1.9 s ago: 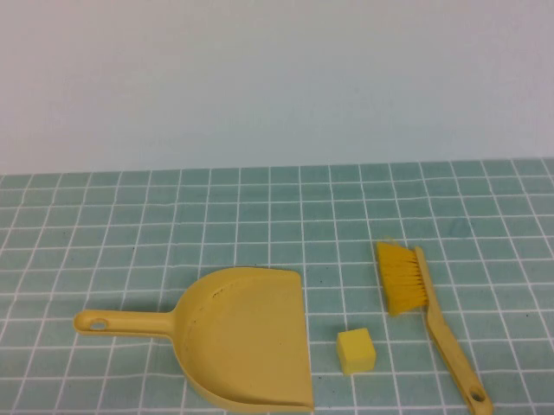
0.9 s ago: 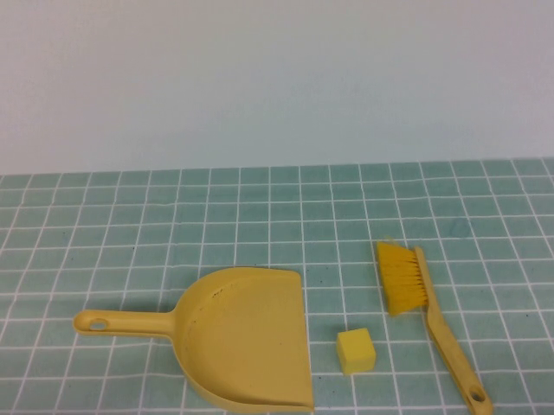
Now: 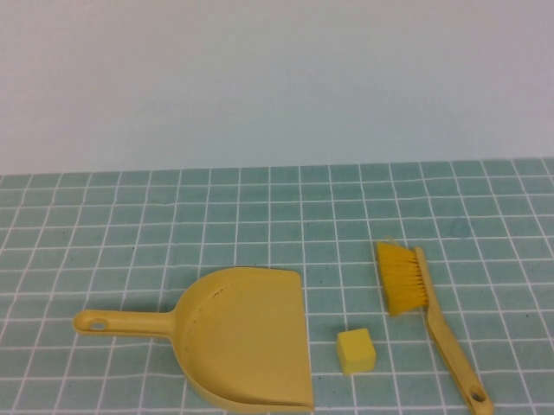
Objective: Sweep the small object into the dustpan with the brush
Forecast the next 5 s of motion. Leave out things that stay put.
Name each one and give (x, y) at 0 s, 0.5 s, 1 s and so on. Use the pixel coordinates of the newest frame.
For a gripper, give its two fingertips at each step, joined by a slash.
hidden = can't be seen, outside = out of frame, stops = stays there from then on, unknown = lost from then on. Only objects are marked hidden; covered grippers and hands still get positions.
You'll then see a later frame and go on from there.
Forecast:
yellow brush: (428, 313) (428, 313) (428, 313) (428, 313) (428, 313) (428, 313) (428, 313) (430, 308) (444, 282) (449, 238) (429, 229)
robot's left gripper: outside outside outside outside (141, 265)/(141, 265) (169, 269)/(169, 269) (178, 291)/(178, 291) (183, 291)/(183, 291) (188, 285)/(189, 285) (223, 222)/(233, 179) (376, 274)/(398, 247)
robot's right gripper: outside outside outside outside outside (498, 356)/(510, 353) (452, 373)/(490, 360) (457, 400)/(492, 385) (487, 406)/(502, 398) (520, 330)/(538, 322) (475, 374)/(492, 364)

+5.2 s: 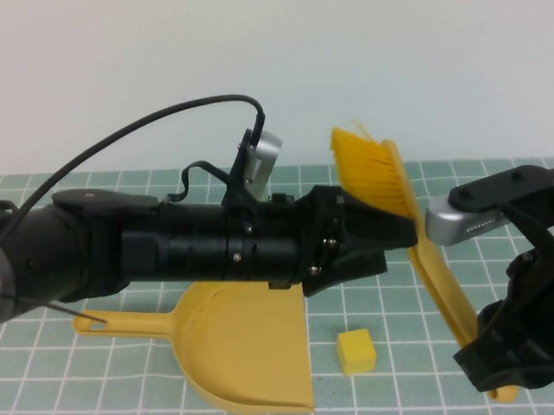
yellow brush: (415, 239) (435, 219) (437, 219) (435, 222) (431, 227) (429, 228) (423, 240) (405, 245) (386, 239) stops
robot's left gripper: (390, 260)/(413, 234) (366, 207)/(392, 180) (372, 177)/(406, 140) (379, 182)/(412, 145) (376, 184)/(412, 148) (420, 179)/(441, 158) (432, 169)/(441, 160) (437, 182)/(445, 177) (415, 174)/(420, 169) stops
robot's right gripper: (477, 372)/(494, 363) (500, 356)/(518, 346) (498, 358)/(516, 348) (499, 360)/(517, 350) (495, 365)/(512, 354) (494, 366)/(510, 355) (491, 369)/(516, 355) (514, 319)/(549, 282) (394, 362)/(418, 323) (448, 304)/(458, 287) (467, 324)/(480, 298)

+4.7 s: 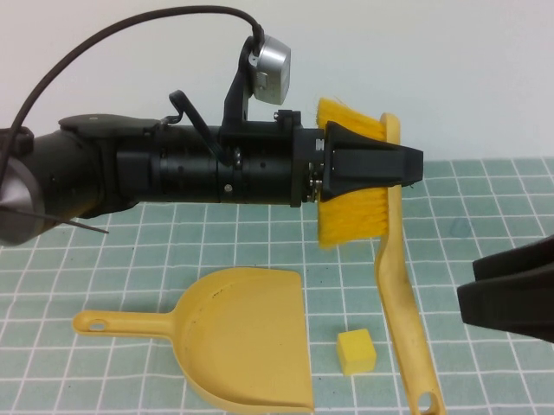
yellow brush: (383, 239) (387, 240) (399, 252) (401, 235) (403, 218) (437, 217) (491, 225) (503, 246) (475, 279) (454, 305) (457, 308)
robot's left gripper: (414, 173)/(418, 168) (419, 176)/(424, 172) (435, 187)/(440, 182) (440, 166)/(446, 162) (444, 139)/(450, 134) (384, 182)/(412, 154) (161, 291)/(198, 317) (130, 288)/(147, 317) (126, 314)/(137, 343) (137, 298)/(146, 327) (143, 297)/(154, 333)
robot's right gripper: (464, 300)/(476, 278) (454, 361)/(466, 338) (412, 362)/(414, 346) (406, 385)/(409, 371) (402, 371)/(401, 364) (406, 326)/(406, 320) (517, 280)/(528, 277) (514, 411)/(526, 406) outside outside outside

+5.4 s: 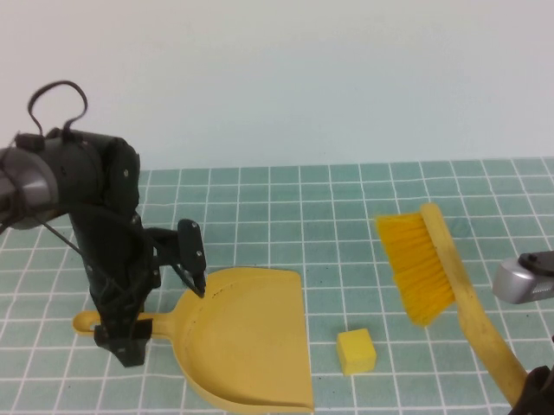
yellow brush: (458, 309) (476, 330) (455, 354) (343, 366) (314, 364) (346, 357) (387, 349) (408, 347) (422, 349) (429, 349) (429, 349)
yellow dustpan: (229, 337) (223, 346) (235, 335) (240, 339) (246, 342) (249, 343) (250, 344) (254, 347) stops
small yellow cube: (356, 351) (356, 351) (357, 351) (295, 351) (233, 319) (222, 312) (223, 313) (227, 324) (229, 332) stops
robot's left gripper: (133, 319)/(135, 360) (126, 350)/(128, 365) (138, 330)/(140, 348) (145, 333)/(146, 351) (153, 337)/(154, 355) (152, 336)/(153, 354) (155, 337)/(156, 357) (155, 335)/(159, 364) (164, 342)/(180, 379) (228, 314)/(228, 315) (284, 207)/(284, 207)

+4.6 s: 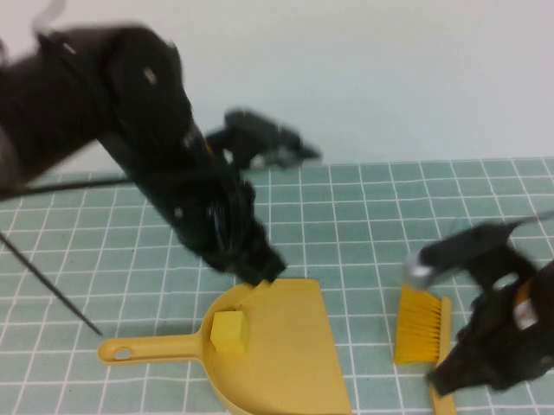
robot's left gripper: (254, 280)/(254, 280) (286, 207)/(287, 207) (311, 209)/(311, 209) (250, 137)/(250, 137) (50, 159)/(50, 159) outside outside outside stops
robot's right gripper: (461, 377)/(462, 376) outside outside outside outside outside outside outside outside outside outside

